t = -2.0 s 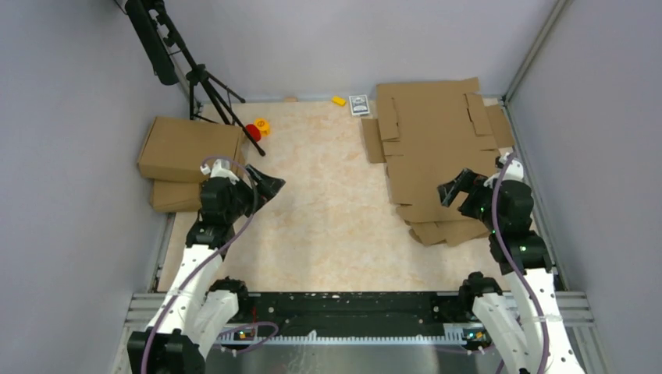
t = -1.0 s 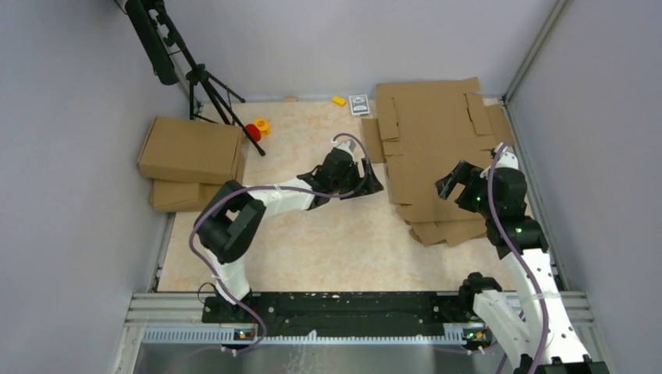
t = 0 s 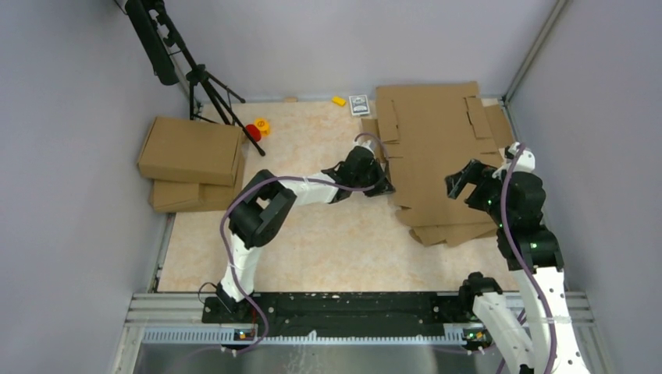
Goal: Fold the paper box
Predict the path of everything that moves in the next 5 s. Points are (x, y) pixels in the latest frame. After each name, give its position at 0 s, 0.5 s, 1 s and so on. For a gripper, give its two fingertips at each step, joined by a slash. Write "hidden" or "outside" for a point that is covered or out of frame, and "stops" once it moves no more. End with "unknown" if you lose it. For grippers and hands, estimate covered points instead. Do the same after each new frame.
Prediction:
brown cardboard box blank: (438, 155) (403, 171) (382, 189) (389, 205) (392, 208) (392, 208) (392, 208) (387, 210) (386, 212) stops
robot's left gripper: (394, 189)/(394, 189) (343, 188)/(343, 188) (322, 215)/(322, 215) (348, 248)/(351, 249) (307, 207)/(331, 203) (314, 184)/(340, 179) (319, 186)/(342, 185) (324, 189)/(333, 189) (319, 188)/(319, 188) (309, 204)/(309, 204) (296, 224)/(314, 220)
robot's right gripper: (448, 177)/(477, 185) (433, 188)/(459, 197) (435, 198)/(460, 212) (430, 211)/(453, 227) (433, 198)/(458, 211) (433, 200)/(459, 214) (438, 196)/(464, 210) (438, 195)/(464, 209) (433, 196)/(459, 209) (417, 203)/(440, 212) (383, 227)/(406, 230)

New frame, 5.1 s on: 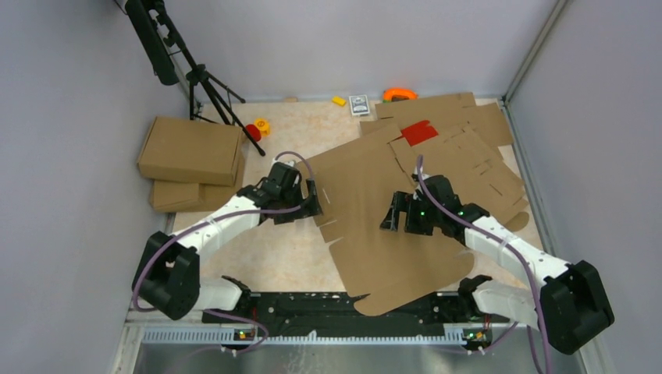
brown cardboard box blank: (384, 215) (383, 215) (381, 216) (381, 218) (382, 219) (384, 218) (386, 218) (387, 216) (389, 214) (381, 200) (377, 197)
robot's left gripper: (295, 219)/(321, 212) (308, 207)/(334, 203) (313, 205)/(316, 204) (306, 209)/(306, 209) (305, 211)/(305, 211) (305, 210)/(305, 210) (306, 210)/(306, 210) (305, 213)/(305, 213) (305, 214)/(305, 214) (301, 211)/(301, 211) (311, 227)/(311, 227)
robot's right gripper: (382, 226)/(404, 229) (386, 219)/(410, 222) (389, 221)/(413, 224) (405, 197)/(434, 197) (406, 185)/(431, 179) (410, 179)/(431, 172) (418, 172)/(437, 169) (431, 170)/(449, 168) (423, 161)/(426, 160) (412, 142)/(412, 142) (394, 125)/(394, 125)

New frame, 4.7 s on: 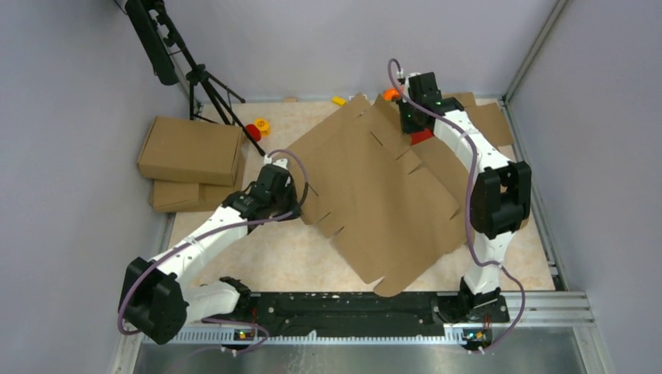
brown cardboard box blank: (376, 193) (377, 199) (377, 206) (376, 211) (376, 212) (376, 210) (377, 220) stops
robot's left gripper: (302, 213)/(302, 213) (323, 243)/(323, 243) (345, 263)/(350, 264) (302, 220)/(319, 219) (314, 225)/(314, 225) (317, 250)/(317, 250) (324, 275)/(324, 275) (329, 261)/(329, 261) (338, 265)/(338, 265) (336, 279)/(336, 279) (331, 296)/(331, 296)
robot's right gripper: (404, 129)/(404, 129) (378, 135)/(378, 135) (362, 142)/(364, 140) (360, 159)/(379, 154) (365, 170)/(365, 170) (347, 147)/(347, 147) (354, 153)/(354, 153) (353, 153)/(353, 153) (340, 178)/(340, 178) (336, 162)/(336, 162) (339, 162)/(339, 162)

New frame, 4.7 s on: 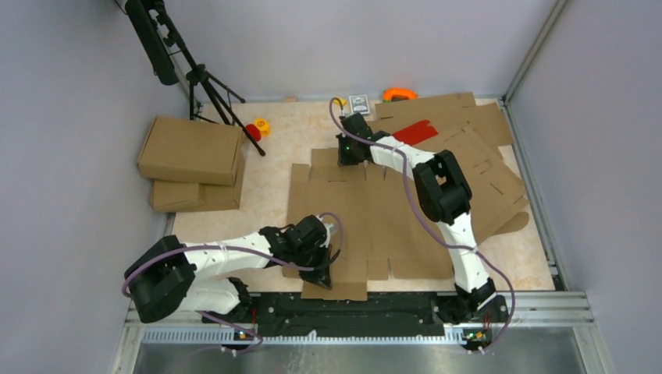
brown cardboard box blank: (378, 221) (378, 217) (378, 214) (380, 215) (383, 214) (389, 212) (394, 212) stops
robot's left gripper: (331, 287)/(331, 287) (333, 293)/(333, 293) (312, 230)/(324, 229) (273, 215)/(300, 207) (280, 229)/(303, 219) (306, 220)/(312, 216) (312, 217)/(314, 216) stops
robot's right gripper: (340, 164)/(340, 164) (338, 160)/(338, 160) (347, 159)/(347, 159) (357, 209)/(364, 208) (360, 223)/(370, 222) (358, 224)/(367, 224) (343, 234)/(356, 231) (327, 267)/(340, 255) (309, 271)/(326, 252) (321, 264)/(330, 253) (328, 254)/(330, 251)

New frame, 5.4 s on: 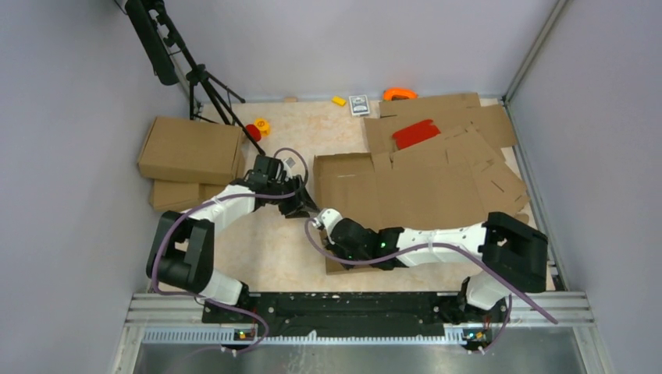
robot's left gripper: (310, 214)/(319, 210) (309, 192)/(321, 186) (312, 170)/(326, 165) (319, 165)/(326, 165) (312, 166)/(324, 167) (319, 162)/(321, 162) (326, 168)/(326, 168) (326, 172)/(329, 174) (328, 175)/(333, 179) (332, 167)/(341, 173) (340, 171)/(342, 173)
robot's right gripper: (336, 255)/(336, 255) (339, 254)/(339, 254) (339, 253)/(339, 253) (338, 253)/(338, 253) (339, 252)/(339, 252) (340, 252)/(340, 252) (344, 250)/(344, 250) (344, 249)/(348, 245) stops

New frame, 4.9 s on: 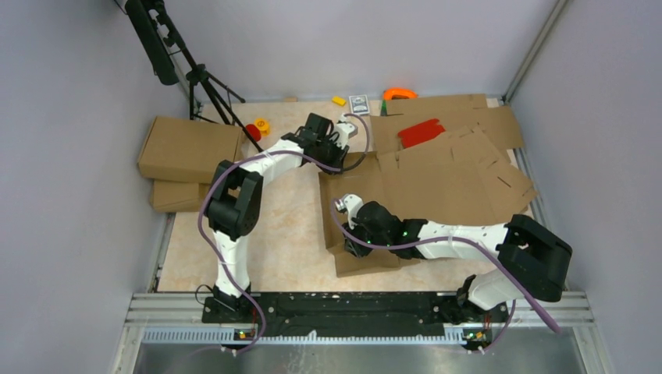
robot's left gripper: (340, 170)/(342, 172) (343, 177)/(344, 177) (344, 177)/(345, 177) (346, 174)/(346, 175) (346, 153)/(355, 157) (313, 179)/(329, 179) (321, 190)/(321, 190) (322, 190)/(326, 190) (327, 189)/(331, 189) stops
robot's right gripper: (345, 246)/(348, 243) (343, 250)/(349, 245) (339, 259)/(349, 245) (340, 253)/(341, 253) (340, 252)/(340, 252) (340, 252)/(341, 251) (340, 253)/(351, 238) (398, 196)/(424, 195) (461, 181)/(487, 197) (468, 185)/(492, 199) (447, 179)/(464, 190)

